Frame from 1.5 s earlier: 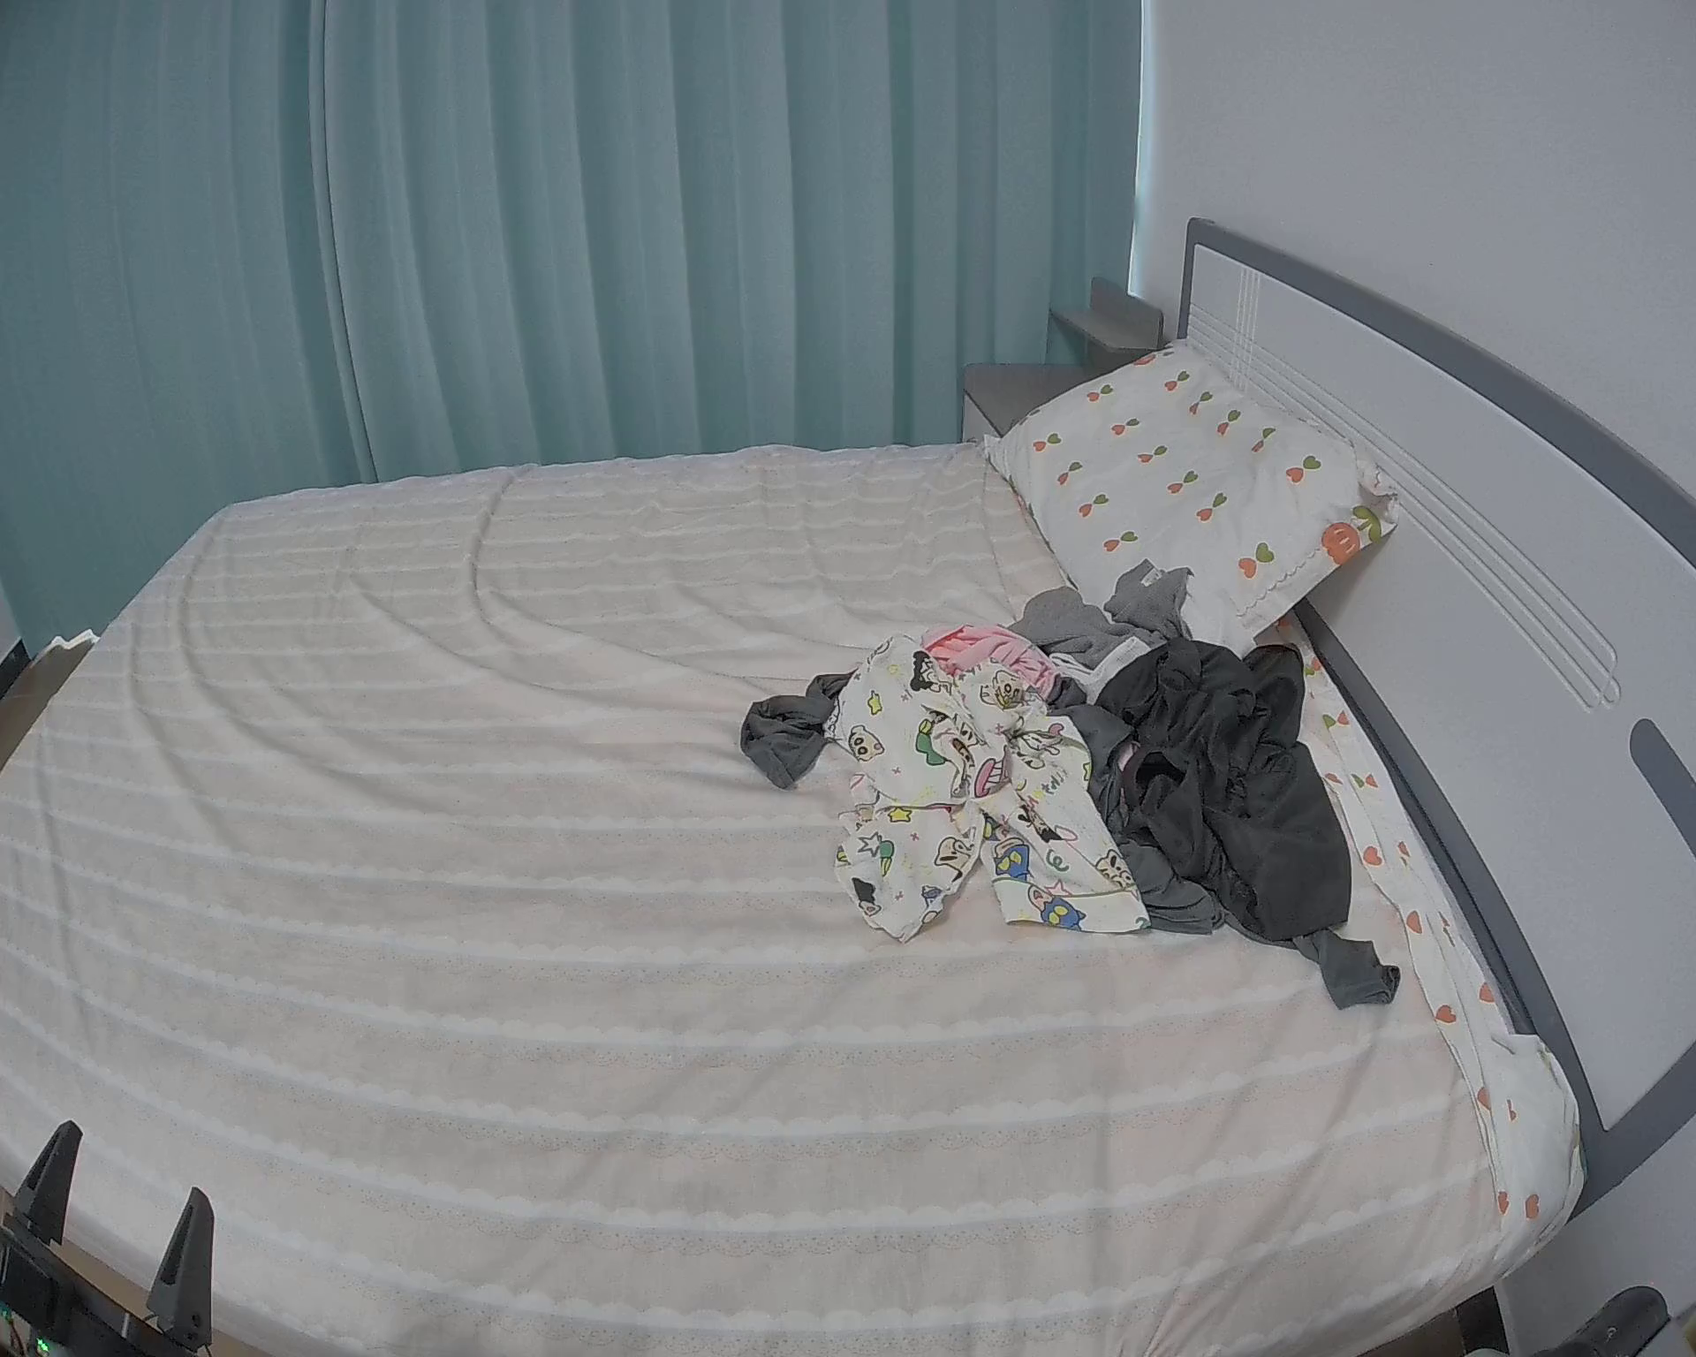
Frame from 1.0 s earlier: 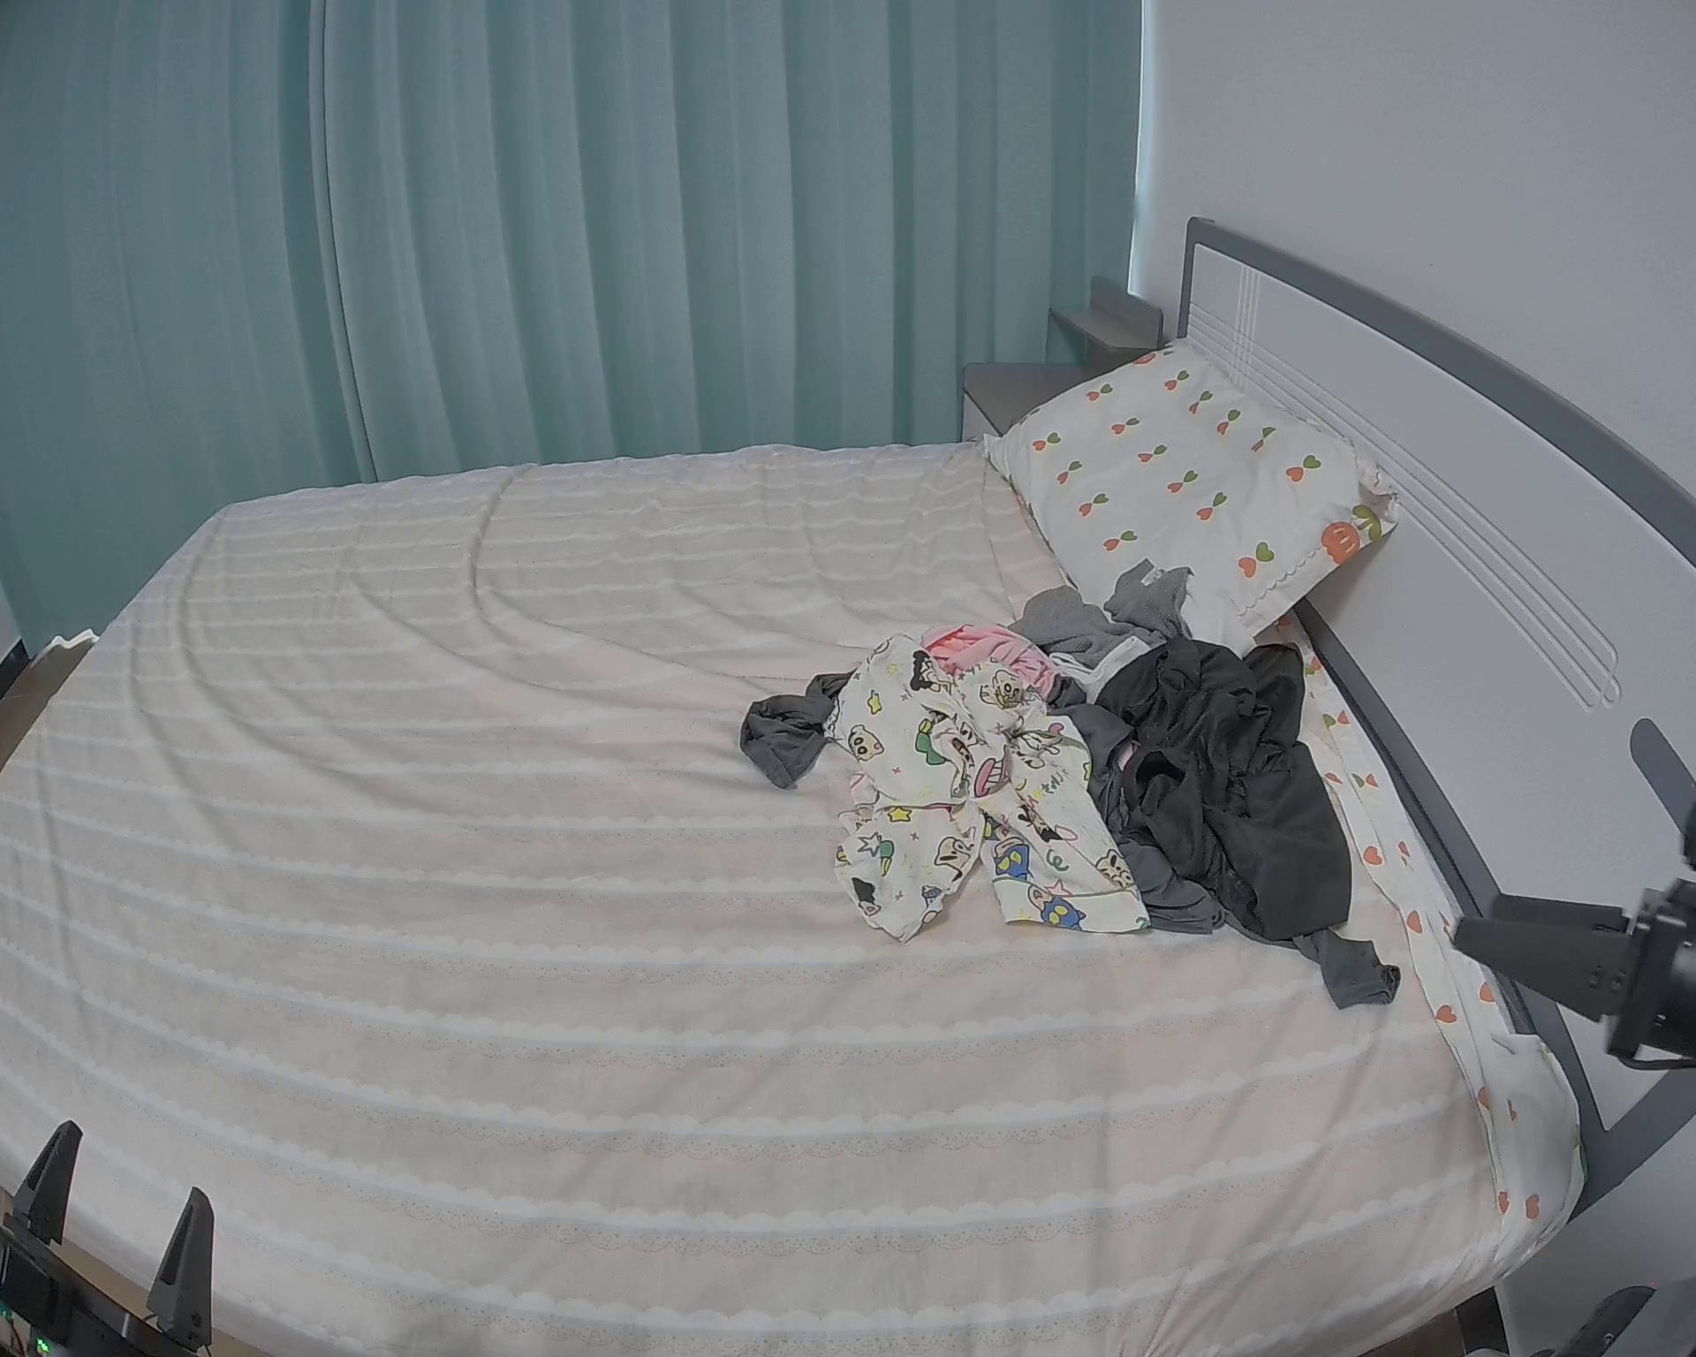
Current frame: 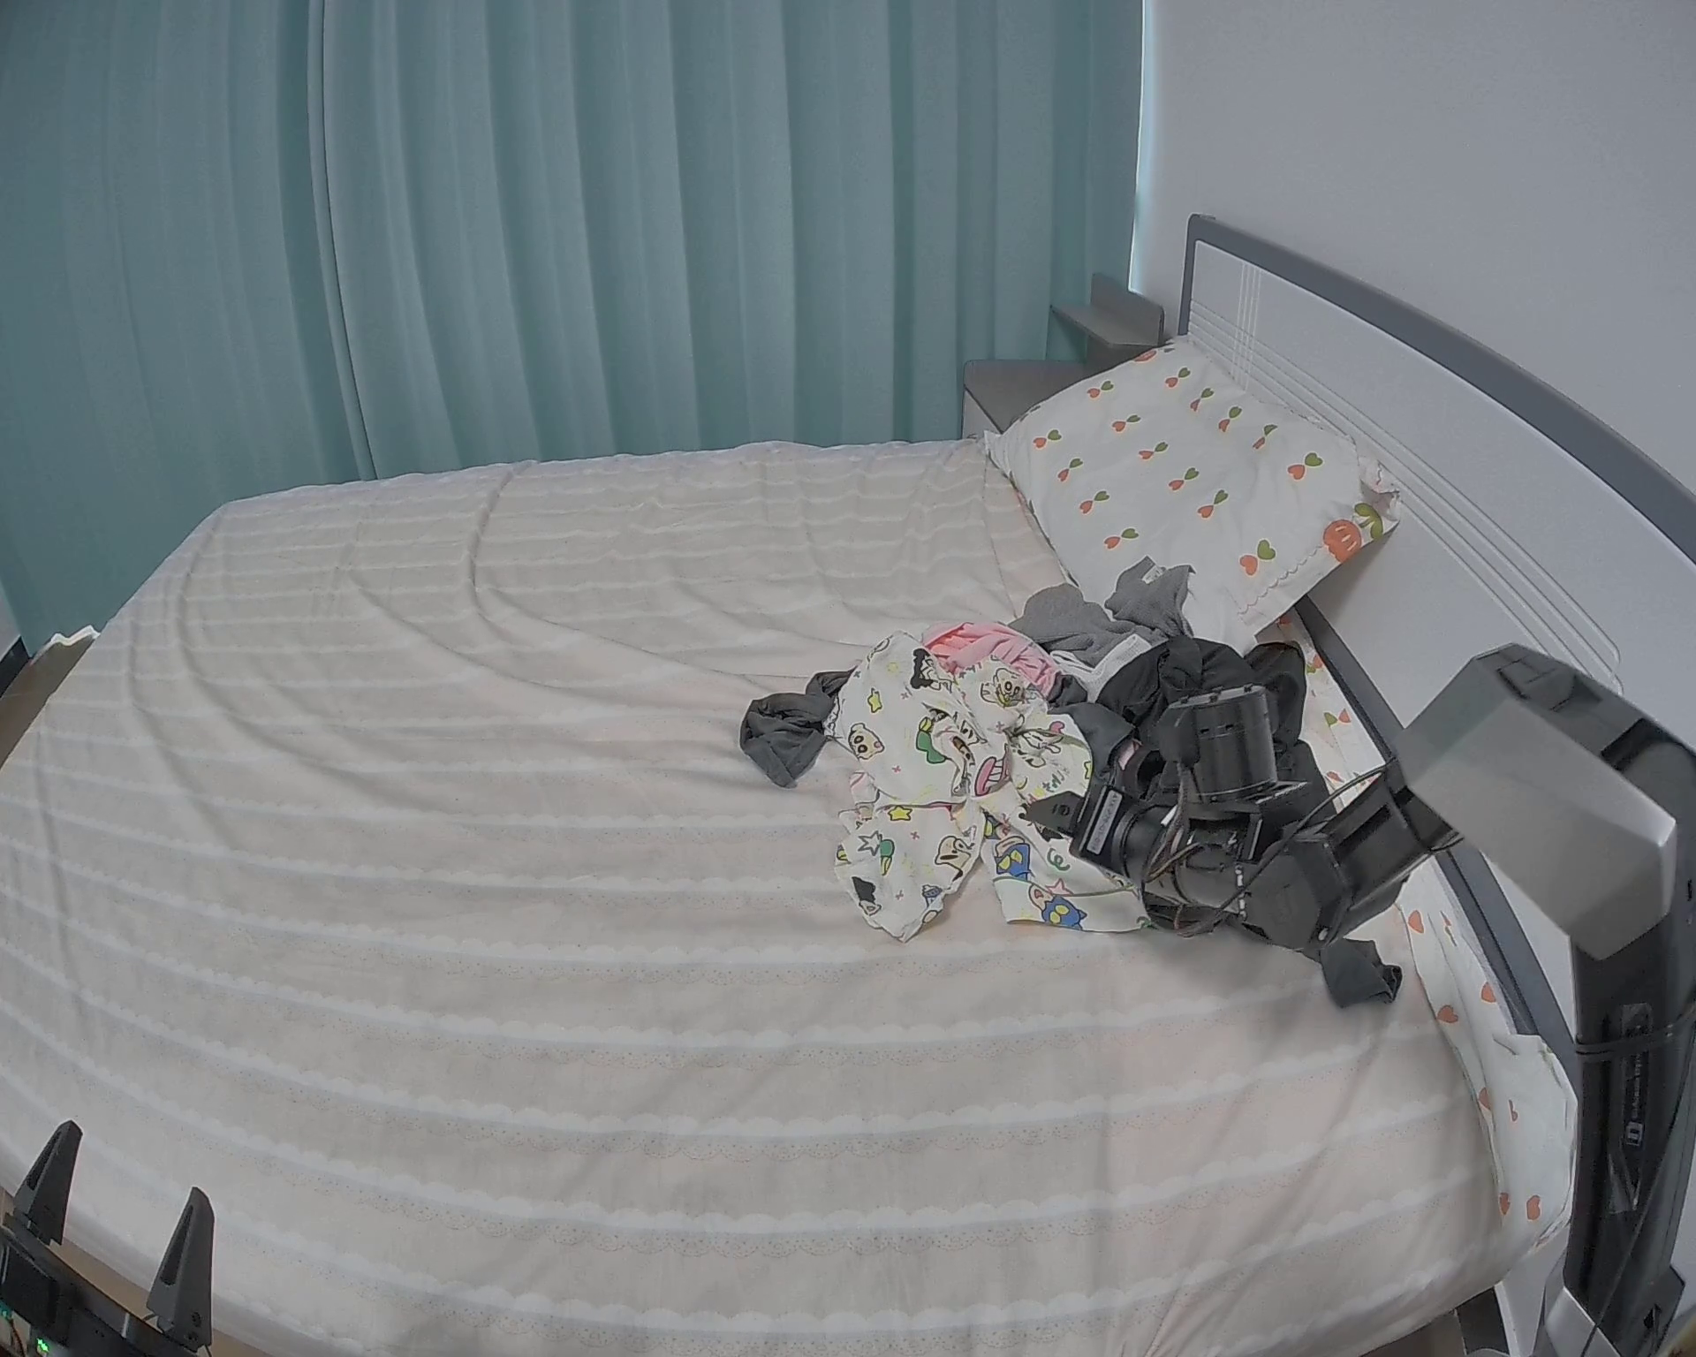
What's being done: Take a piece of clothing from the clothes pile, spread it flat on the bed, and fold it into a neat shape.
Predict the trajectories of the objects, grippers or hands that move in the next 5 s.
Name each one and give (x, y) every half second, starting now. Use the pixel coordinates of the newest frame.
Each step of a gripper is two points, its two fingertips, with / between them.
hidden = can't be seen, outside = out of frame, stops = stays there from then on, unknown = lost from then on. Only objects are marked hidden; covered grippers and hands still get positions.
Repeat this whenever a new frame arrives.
white cartoon-print shirt: (970, 787) (970, 787) (970, 787) (970, 787) (970, 787) (968, 787) (967, 791) (966, 810) (965, 833) (965, 851) (965, 851)
dark grey garment: (1023, 784) (1023, 784) (1023, 784) (1023, 784) (1023, 785) (1023, 787) (1023, 796) (1020, 806) (1016, 816) stops
robot's right gripper: (1034, 818)/(1127, 863) (1037, 840)/(1130, 875) (1022, 843)/(1115, 872) (1015, 839)/(1111, 857) (997, 865)/(1078, 875) (1044, 890)/(1050, 891) (1073, 892)/(1079, 894) (1088, 931)/(1095, 933) (1011, 968)/(1113, 975) (994, 982)/(1103, 982) (1019, 1015)/(1134, 1010)

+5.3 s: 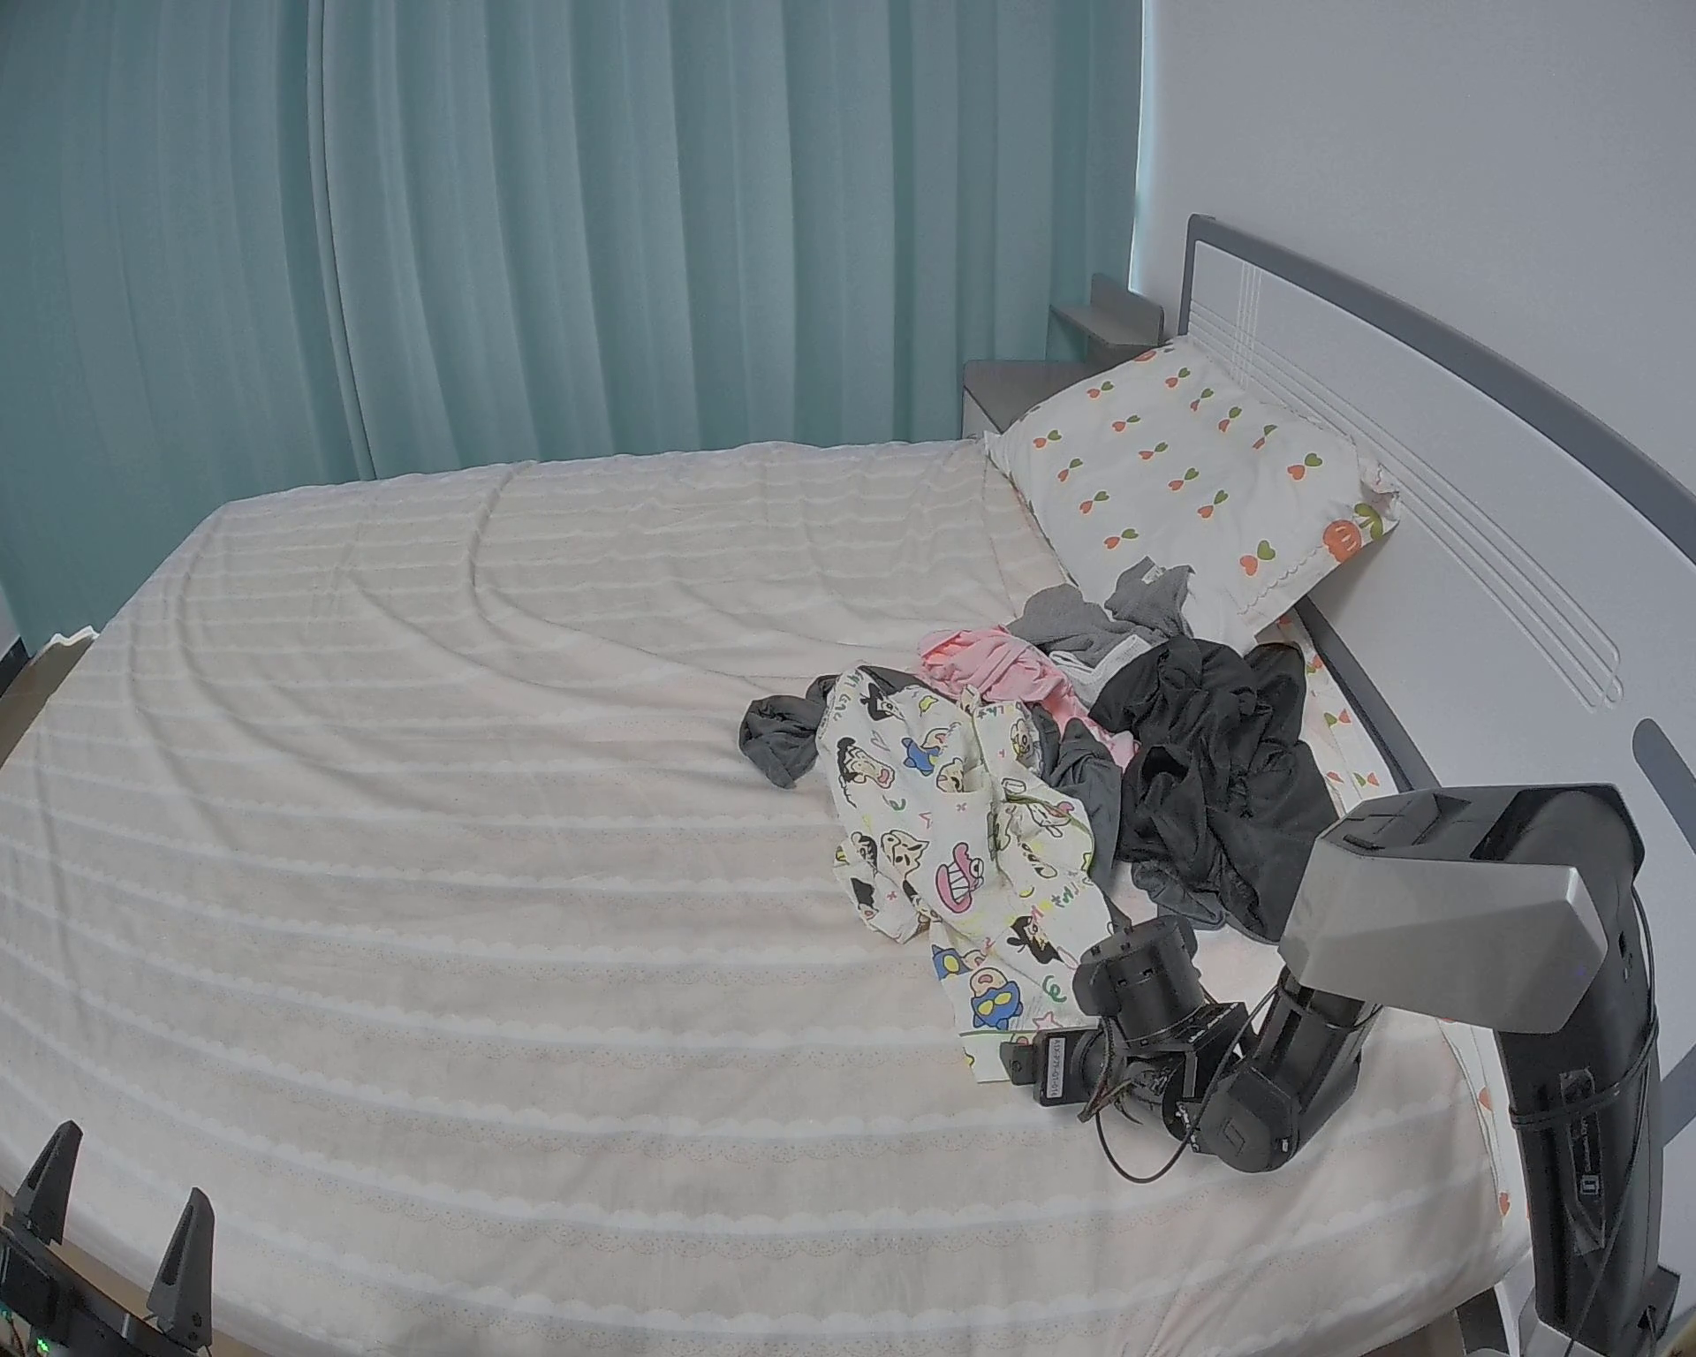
white cartoon-print shirt: (965, 851) (965, 851) (965, 845) (960, 819) (960, 817) (955, 825) (901, 779) (844, 762) (821, 783) (807, 800) (814, 811)
robot's left gripper: (80, 1129)/(199, 1193) (80, 1129)/(199, 1193) (80, 1129)/(199, 1193) (80, 1129)/(199, 1193) (79, 1128)/(202, 1196) (66, 1094)/(165, 1159) (234, 1018)/(324, 1114) (475, 1108)/(581, 1198) (545, 1052)/(665, 1121) (642, 1012)/(760, 1064) (722, 989)/(831, 1025)
robot's right gripper: (1006, 1044)/(1121, 1035) (969, 1040)/(1084, 1028) (1019, 1039)/(1025, 1039) (1043, 963)/(1049, 964) (1111, 890)/(1117, 891) (994, 763)/(1001, 762) (866, 521)/(874, 522) (796, 447)/(805, 450) (743, 493)/(752, 496) (723, 513)/(731, 516) (728, 515)/(737, 518)

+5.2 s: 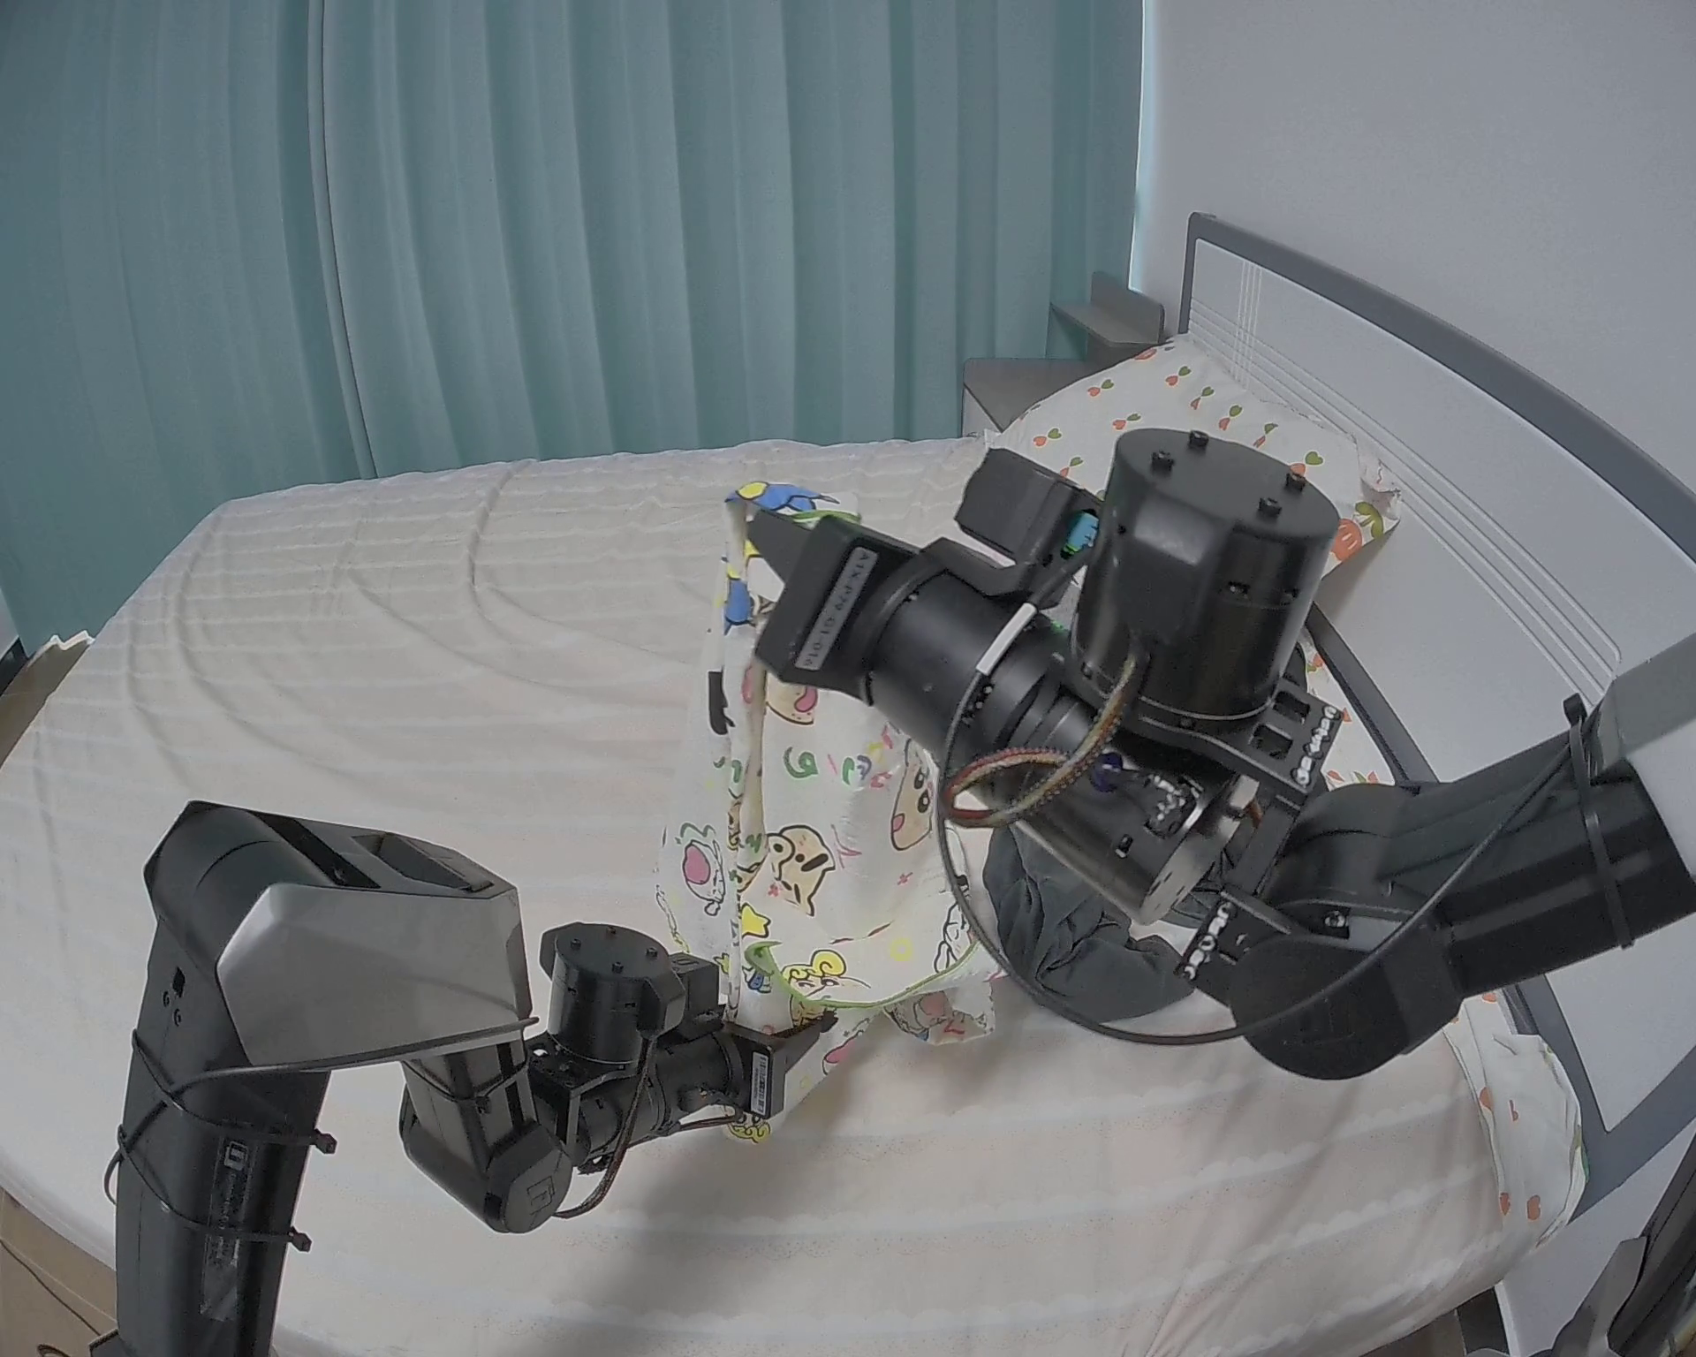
white cartoon-print shirt: (822, 814) (922, 872) (939, 894) (986, 883) (998, 868) (995, 834) (991, 800) (984, 779) (971, 778) stops
robot's left gripper: (759, 1012)/(797, 1023) (701, 1034)/(707, 1036) (517, 870)/(524, 870) (394, 708)/(400, 704) (598, 949)/(605, 949) (675, 1068)/(682, 1069) (708, 1036)/(714, 1036) (730, 1093)/(776, 1099) (727, 1094)/(833, 1126) (748, 1039)/(862, 1065) (829, 1076)/(834, 1077)
robot's right gripper: (787, 530)/(795, 533) (1025, 625)/(1031, 628) (1187, 695)/(1192, 697) (1192, 585)/(1197, 588) (1129, 562)/(1135, 564) (1028, 429)/(1035, 433) (1006, 352)/(1013, 359) (995, 344)/(1002, 351) (978, 361)/(985, 367) (953, 355)/(960, 362) (962, 355)/(969, 362)

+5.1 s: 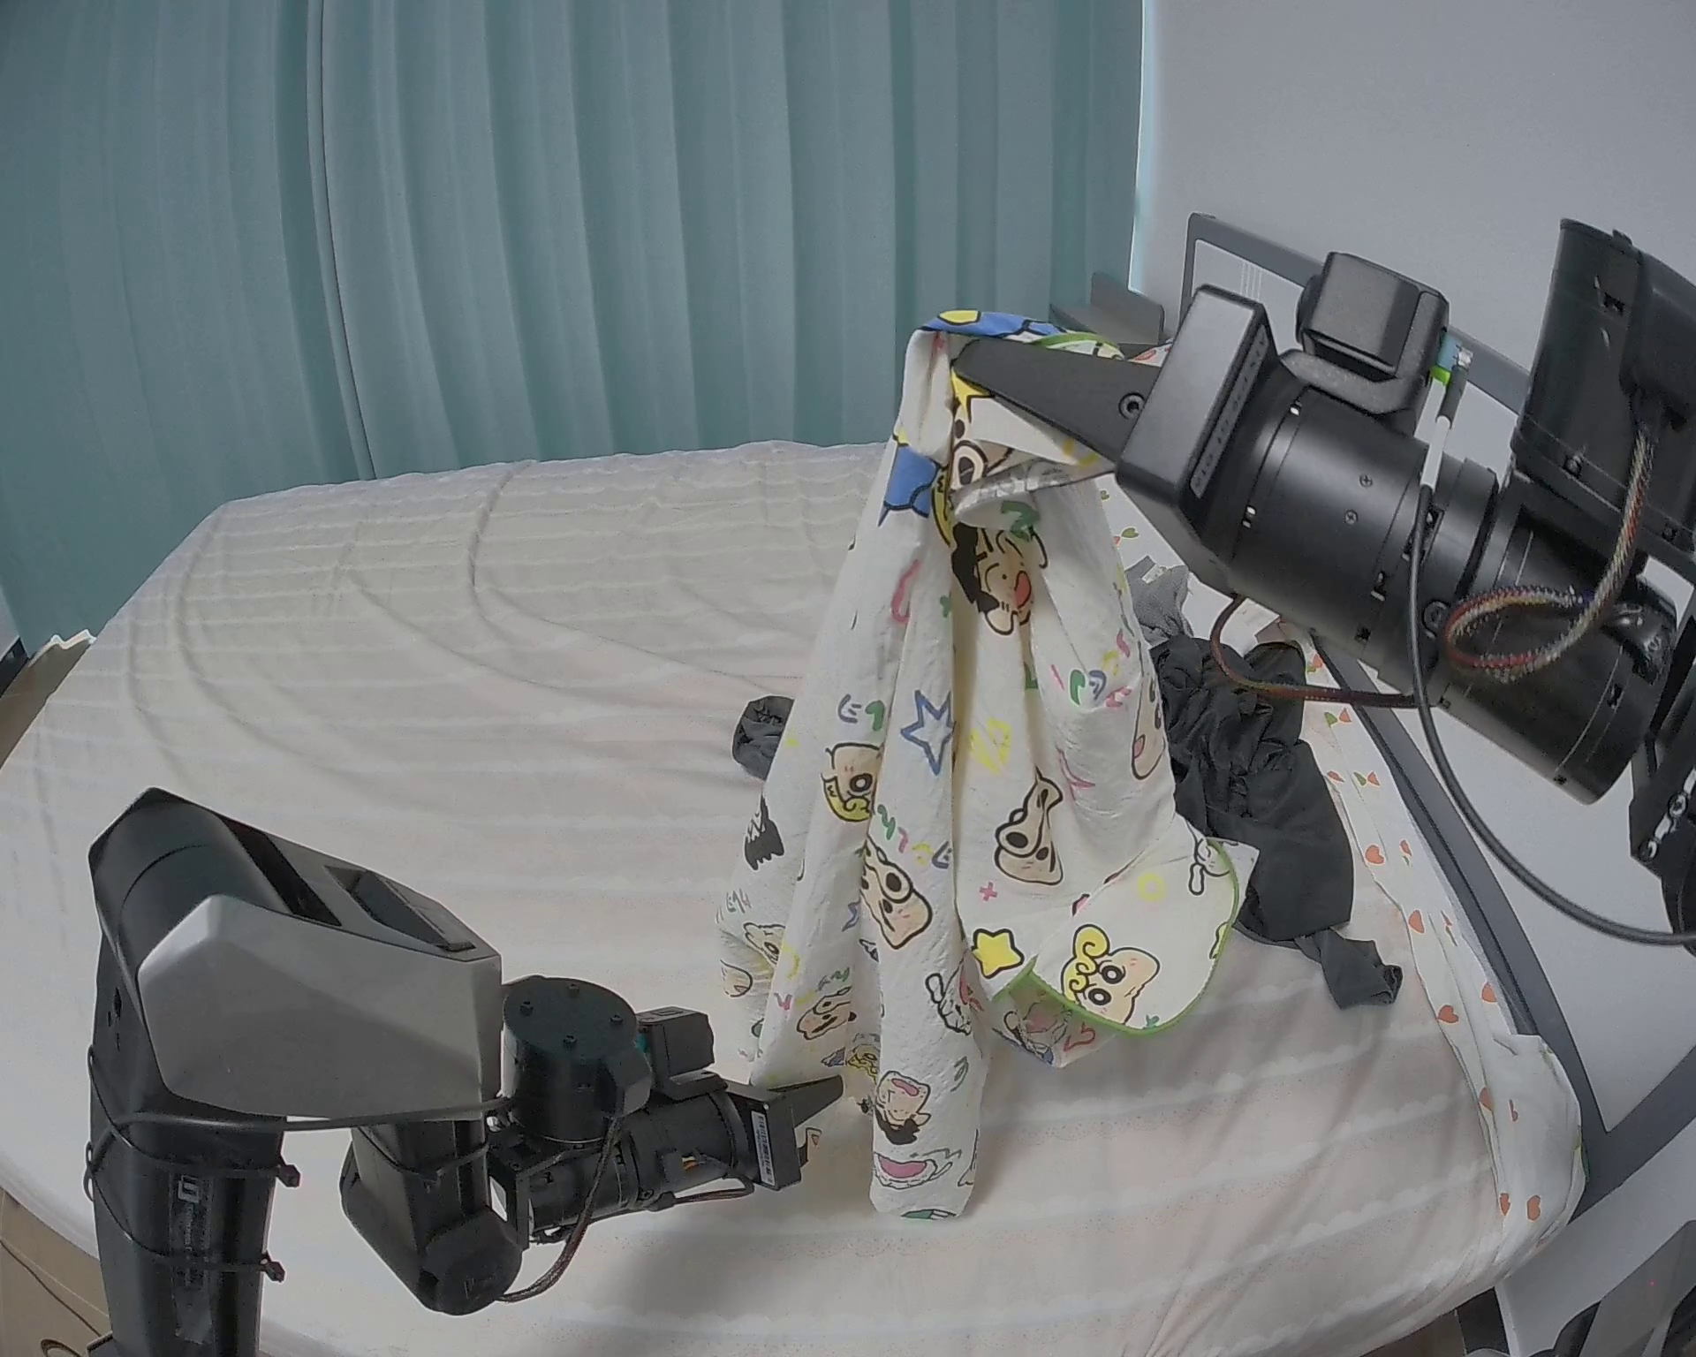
white cartoon-print shirt: (967, 777) (1028, 822) (1049, 885) (1049, 890) (1042, 790) (1058, 731) (1061, 707) (1054, 705) (1052, 703) (1041, 704) (1033, 741)
robot's left gripper: (825, 1083)/(830, 1085) (731, 1043)/(736, 1043) (543, 836)/(548, 834) (640, 936)/(651, 935) (698, 1115)/(810, 1141) (749, 1168)/(856, 1163) (814, 1124)/(920, 1102) (794, 1042)/(898, 1004) (785, 985)/(883, 940) (832, 960)/(857, 948) (798, 928)/(802, 926)
robot's right gripper: (979, 357)/(986, 364) (1120, 422)/(1125, 428) (1239, 517)/(1243, 522) (1186, 531)/(1190, 536) (1134, 346)/(1138, 353) (1110, 265)/(1115, 274) (1092, 227)/(1097, 236) (1090, 231)/(1095, 240) (1092, 224)/(1097, 233) (1081, 228)/(1086, 237) (1147, 290)/(1152, 297)

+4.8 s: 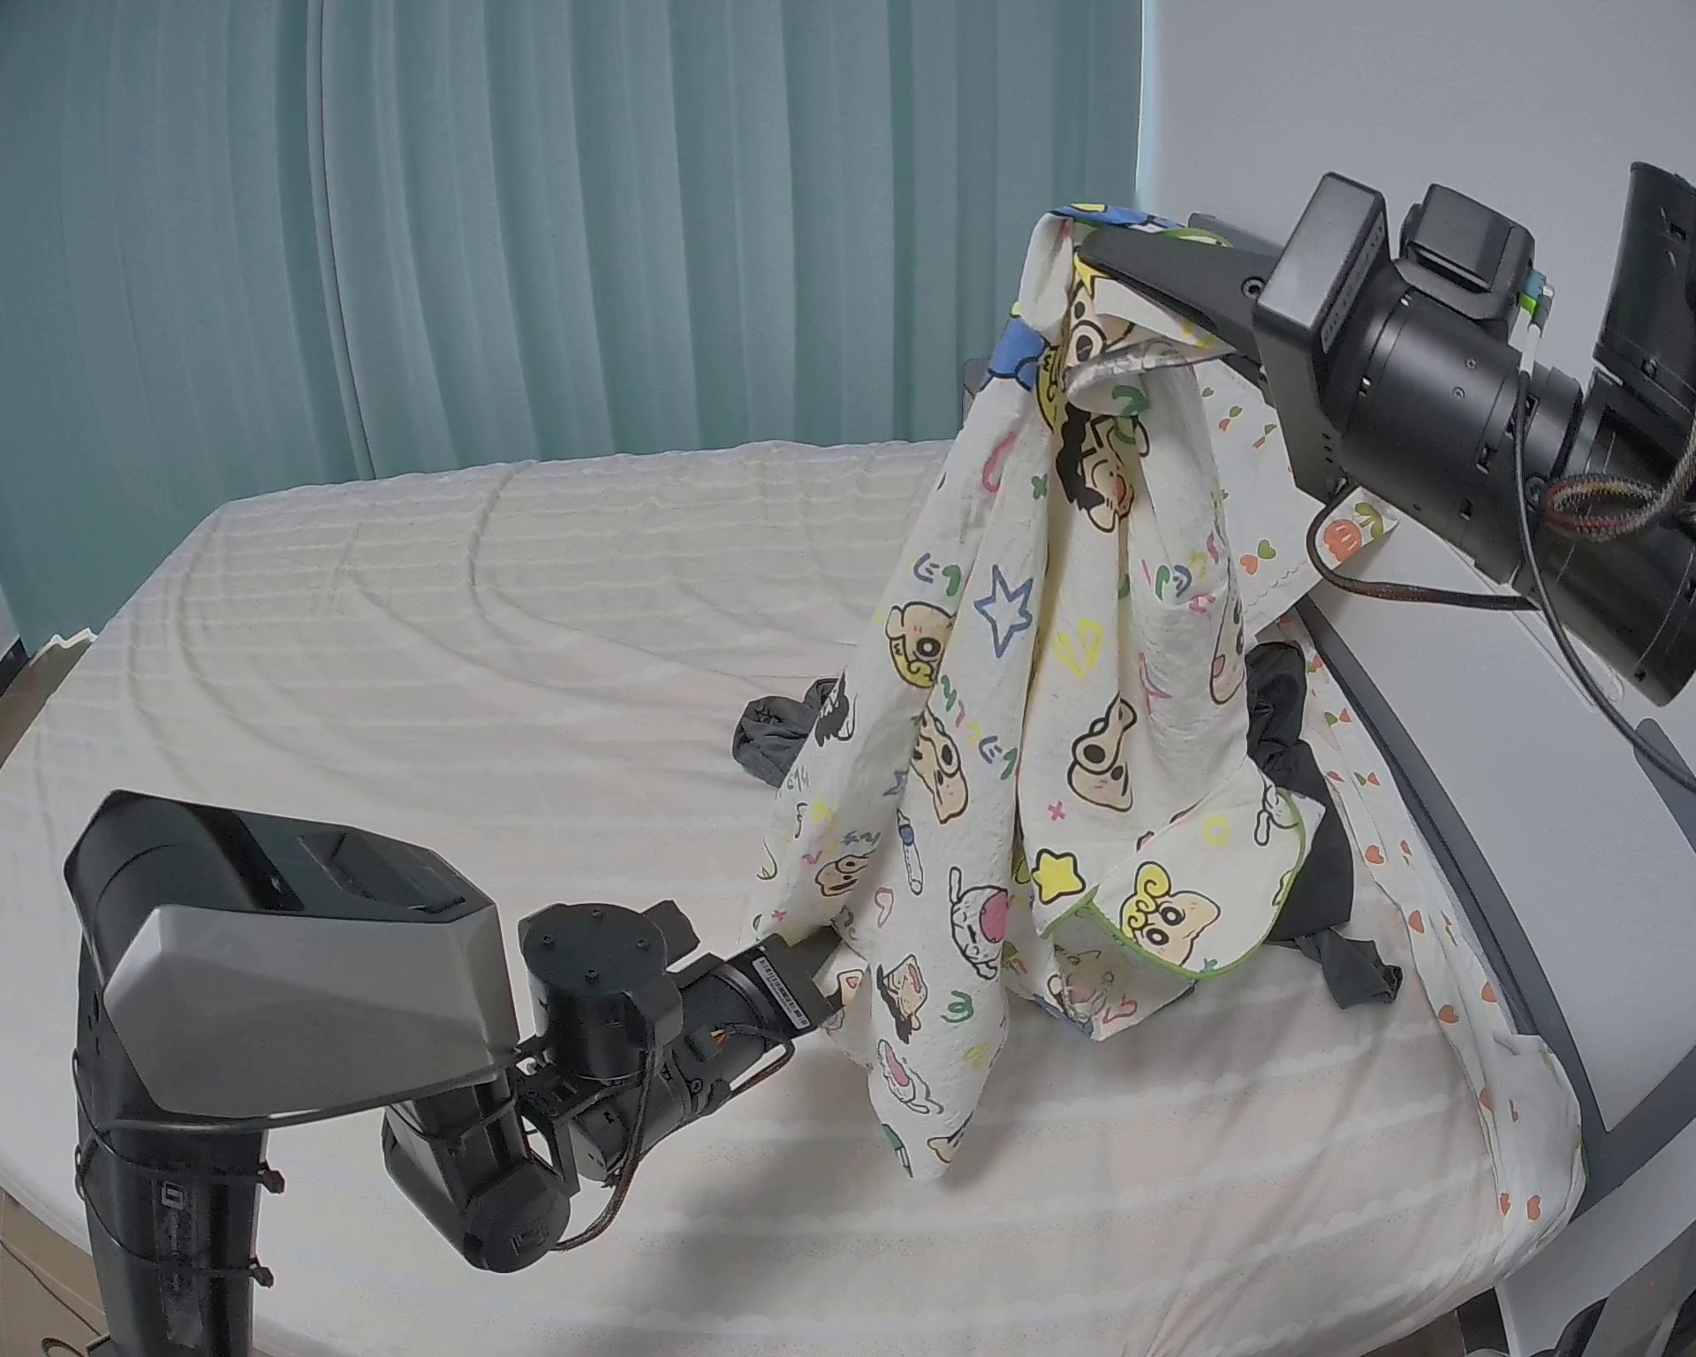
white cartoon-print shirt: (1034, 710) (1032, 788) (940, 808) (850, 823) (861, 915) (890, 946) (887, 932) (887, 913) (876, 909) (869, 901) (852, 903)
dark grey garment: (1012, 824) (1012, 824) hidden hidden (1012, 824) (1012, 820) (1010, 798) (1027, 790) (1094, 786) (1174, 782) (1247, 776)
robot's left gripper: (818, 934)/(822, 931) (726, 840)/(730, 837) (531, 681)/(534, 676) (363, 539)/(365, 533) (448, 715)/(451, 711) (463, 743)/(467, 738) (455, 739)/(459, 735) (429, 733)/(433, 729) (409, 720)/(413, 716) (383, 701)/(386, 696) (364, 682)/(367, 677)
robot's right gripper: (1101, 255)/(1107, 264) (1214, 373)/(1219, 380) (1262, 532)/(1266, 537) (1293, 587)/(1296, 592) (1227, 744)/(1230, 745) (1245, 707)/(1248, 709) (1241, 713)/(1244, 715) (1240, 712)/(1242, 714) (1237, 712)/(1240, 714) (1255, 681)/(1257, 683) (1244, 689)/(1247, 691)

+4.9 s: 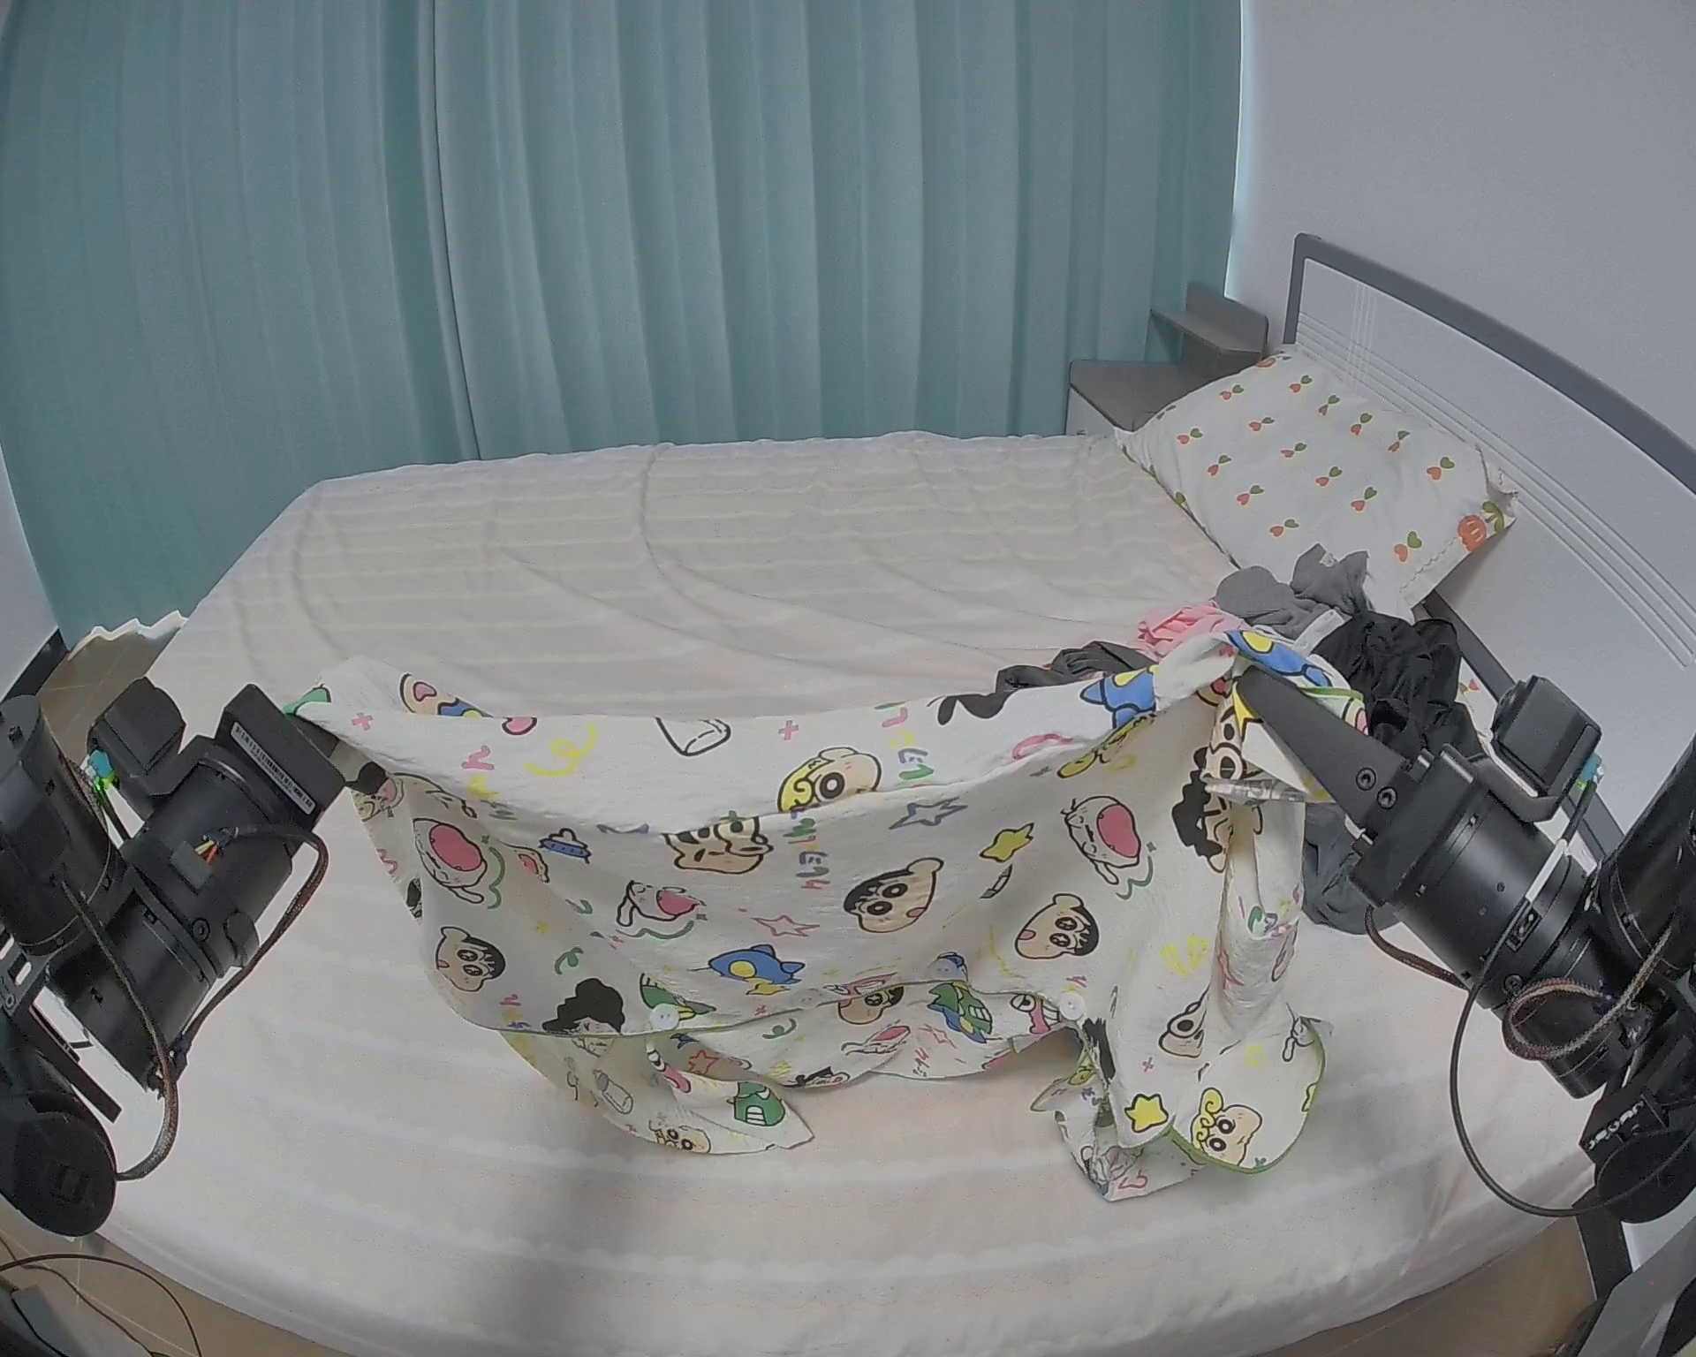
white cartoon-print shirt: (853, 898) (845, 920) (835, 925) (837, 914) (851, 856) (878, 872) (906, 888) (915, 909) (863, 936) (867, 897) (882, 859)
dark grey garment: (1232, 777) (1306, 771) (1365, 766) (1367, 758) (1354, 716) (1352, 704) (1350, 693) stops
robot's left gripper: (365, 681)/(368, 676) (368, 685)/(371, 681) (370, 690)/(373, 685) (364, 685)/(367, 680) (333, 656)/(336, 651) (294, 631)/(297, 626) (247, 622)/(249, 618) (245, 666)/(247, 662) (240, 659)/(243, 655) (372, 671)/(376, 667) (480, 662)/(485, 658)
robot's right gripper: (1251, 682)/(1254, 684) (1226, 708)/(1229, 710) (1215, 718)/(1219, 719) (1222, 709)/(1225, 711) (1303, 639)/(1306, 640) (1420, 576)/(1420, 576) (1501, 624)/(1498, 622) (1615, 582)/(1608, 581) (1455, 639)/(1454, 640) (1330, 540)/(1333, 543) (1245, 545)/(1250, 548)

